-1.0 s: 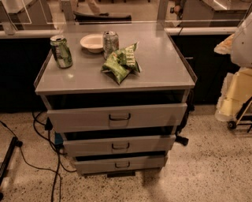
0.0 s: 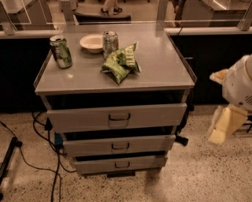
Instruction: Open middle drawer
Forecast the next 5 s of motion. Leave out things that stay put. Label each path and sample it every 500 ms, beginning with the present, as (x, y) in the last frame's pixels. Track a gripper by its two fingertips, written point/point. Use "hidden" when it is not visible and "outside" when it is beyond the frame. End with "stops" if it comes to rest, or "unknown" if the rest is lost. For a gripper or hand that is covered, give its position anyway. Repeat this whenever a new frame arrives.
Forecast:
robot gripper: (210, 77)/(213, 142) (196, 102)/(196, 164) (186, 114)/(185, 173) (178, 126)/(179, 181) (169, 135)/(171, 187) (160, 143)/(162, 190) (157, 146)/(158, 191) (153, 141)/(153, 185) (151, 136)/(152, 176) (150, 133)/(150, 171) (148, 130)/(149, 168)

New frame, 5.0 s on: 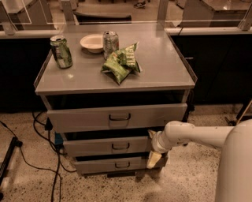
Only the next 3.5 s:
gray drawer with metal handle: (120, 144) (120, 144) (120, 144) (120, 144) (120, 146) (120, 148) (120, 151) (120, 153)
robot gripper: (148, 130)/(149, 168) (145, 130)/(146, 166) (143, 131)/(144, 165) (144, 133)/(145, 168) (146, 136)/(147, 171) (148, 139)/(149, 175) (148, 143)/(151, 178) (149, 146)/(152, 181)

